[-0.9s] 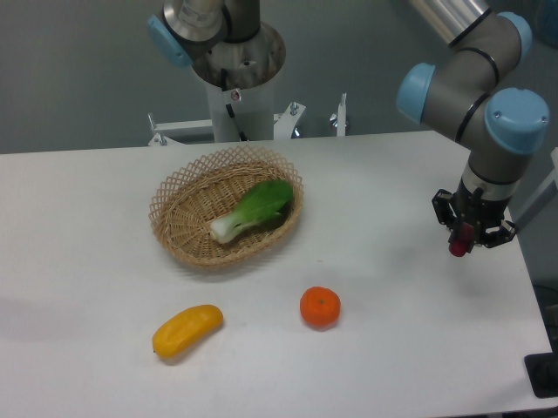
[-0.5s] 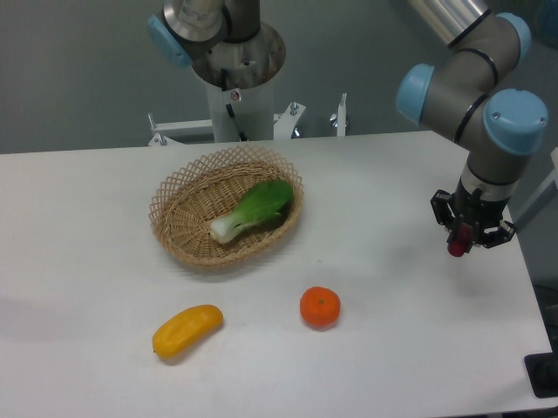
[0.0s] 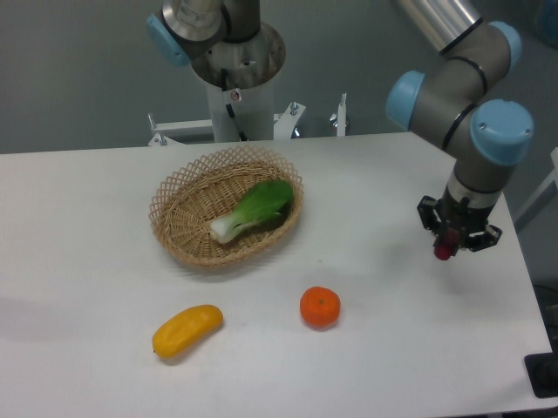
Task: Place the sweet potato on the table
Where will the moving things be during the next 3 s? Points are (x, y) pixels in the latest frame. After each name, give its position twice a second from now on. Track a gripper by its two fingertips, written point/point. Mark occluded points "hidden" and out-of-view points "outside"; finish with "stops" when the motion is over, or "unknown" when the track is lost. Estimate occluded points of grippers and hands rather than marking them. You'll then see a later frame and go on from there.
purple sweet potato: (448, 238) (401, 235) (371, 220) (358, 223) stops
gripper: (449, 247)/(445, 245) (400, 247)/(397, 246) (371, 230)/(366, 228) (379, 232)/(345, 218) (395, 235)/(352, 219) (429, 250)/(383, 231) (465, 254)/(417, 234)

